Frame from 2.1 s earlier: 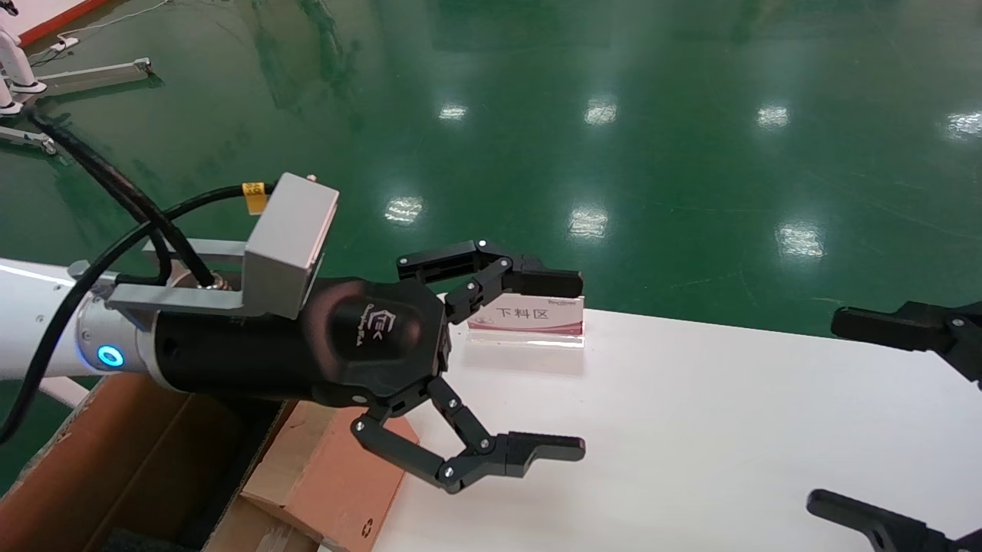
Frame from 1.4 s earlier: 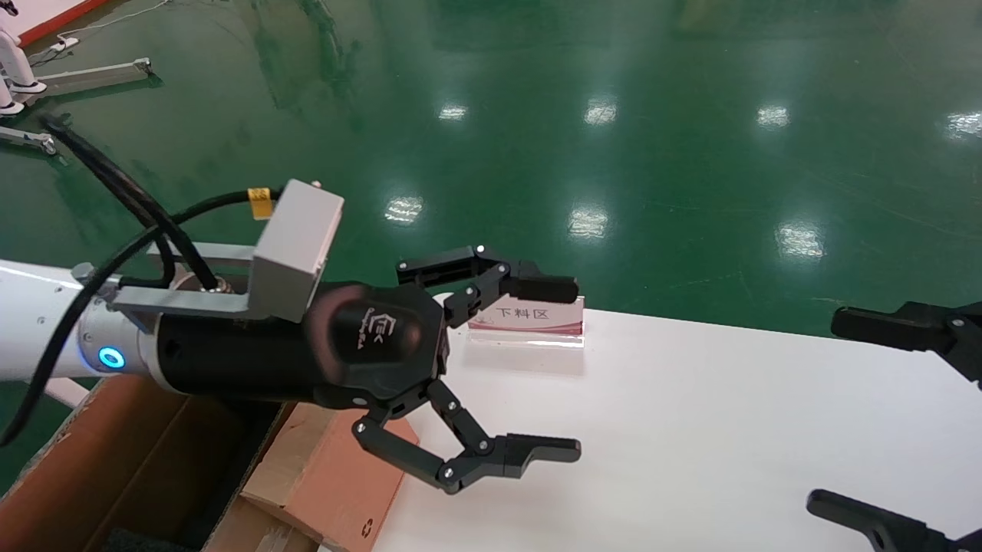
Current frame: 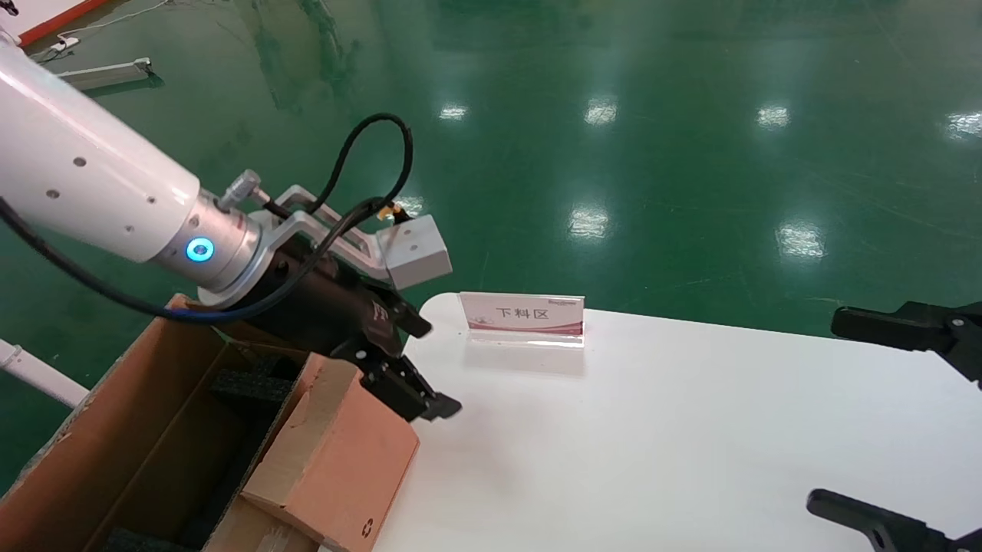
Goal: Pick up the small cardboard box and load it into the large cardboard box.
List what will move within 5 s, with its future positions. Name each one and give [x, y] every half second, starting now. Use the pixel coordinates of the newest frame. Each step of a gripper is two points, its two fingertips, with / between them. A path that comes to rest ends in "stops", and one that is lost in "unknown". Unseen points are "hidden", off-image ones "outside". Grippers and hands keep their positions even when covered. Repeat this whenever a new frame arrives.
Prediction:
small cardboard box: [330, 454] [330, 454] [330, 454] [330, 454] [330, 454] [330, 454] [330, 454] [333, 455] [336, 455] [345, 449] [348, 293]
robot's left gripper: [448, 405]/[431, 342] [396, 371]/[361, 324] [372, 392]/[326, 356] [362, 428]/[311, 394] [353, 452]/[301, 419] [352, 458]/[300, 426] [352, 459]/[300, 427] [350, 459]/[303, 429] [345, 455]/[312, 435] [342, 412]/[328, 403] [322, 280]/[309, 271]
robot's right gripper: [818, 502]/[836, 318] [818, 502]/[836, 318] [818, 502]/[836, 318] [818, 502]/[836, 318] [818, 502]/[836, 318] [818, 502]/[836, 318] [819, 502]/[836, 318] [816, 497]/[833, 319] [799, 467]/[814, 334] [786, 425]/[794, 362] [784, 399]/[786, 384]

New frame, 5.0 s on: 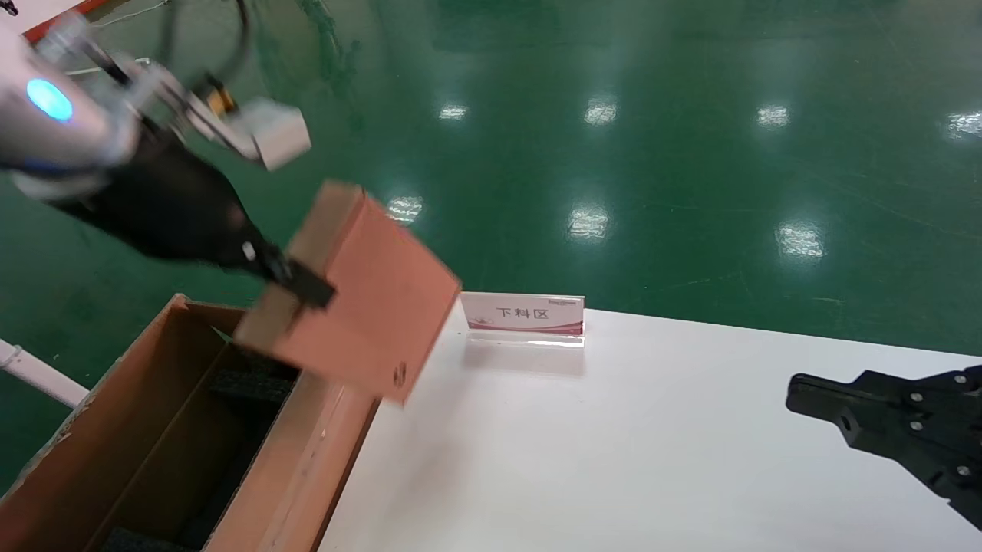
small cardboard box: [348, 293] [279, 175] [188, 224] [79, 366] [37, 396] [57, 384] [84, 391] [102, 409] [106, 426] [90, 436] [84, 431]
robot's left gripper: [322, 280]/[309, 271] [227, 161]/[212, 149] [175, 241]/[162, 228] outside outside [7, 374]/outside [56, 386]/[40, 379] [87, 406]/[73, 401] [88, 421]/[74, 415] [78, 431]/[63, 425] [72, 419]/[57, 412]
robot's right gripper: [784, 399]/[786, 384] [784, 395]/[785, 387] [784, 402]/[787, 381] [788, 438]/[799, 353] [808, 484]/[825, 325] [818, 500]/[835, 318] stops

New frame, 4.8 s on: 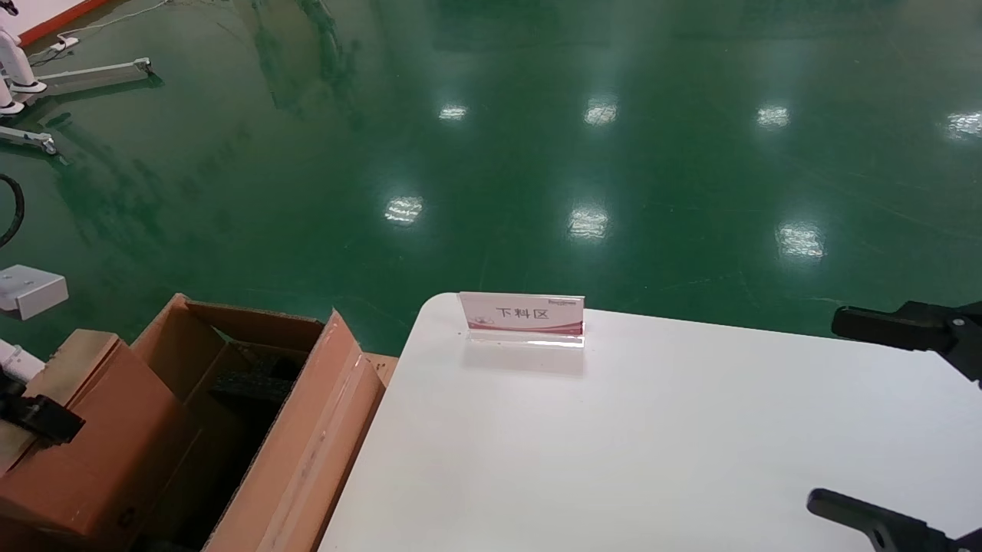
small cardboard box: [77, 442] [95, 416] [104, 412] [111, 424] [118, 436] [122, 444] [127, 452] [152, 465] [206, 485] stops
robot's left gripper: [72, 428]/[57, 422] [82, 405]/[68, 398] [97, 406]/[84, 400] [99, 417]/[87, 411] [106, 427]/[95, 421] [113, 439]/[101, 433] [115, 444]/[103, 438] [121, 447]/[96, 434] [153, 423]/[112, 398] [232, 373]/[197, 332] [294, 365]/[269, 313]

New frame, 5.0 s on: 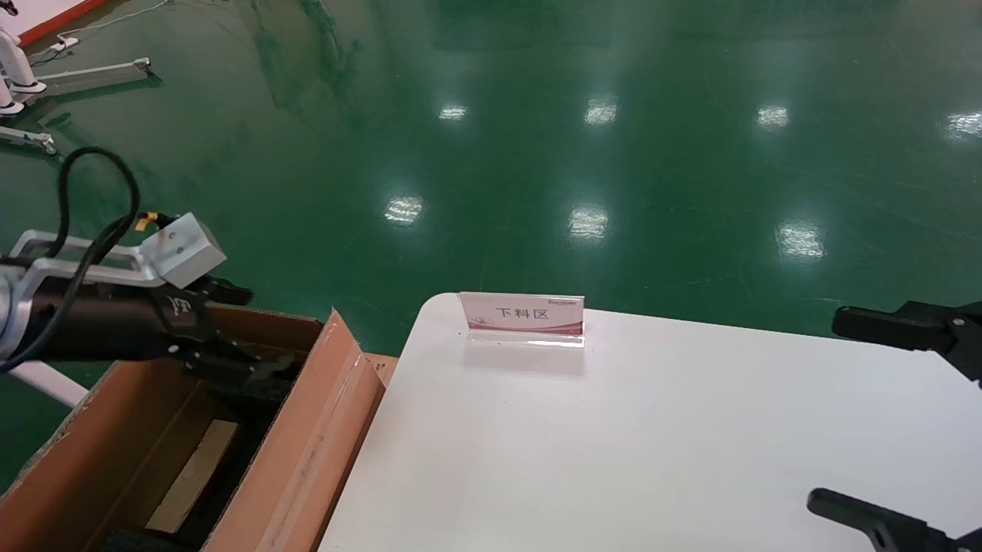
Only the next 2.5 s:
robot's left gripper: [294, 365]/[269, 313] [305, 357]/[282, 301] [325, 353]/[306, 293] [361, 356]/[349, 290] [406, 367]/[400, 294] [449, 383]/[448, 303]

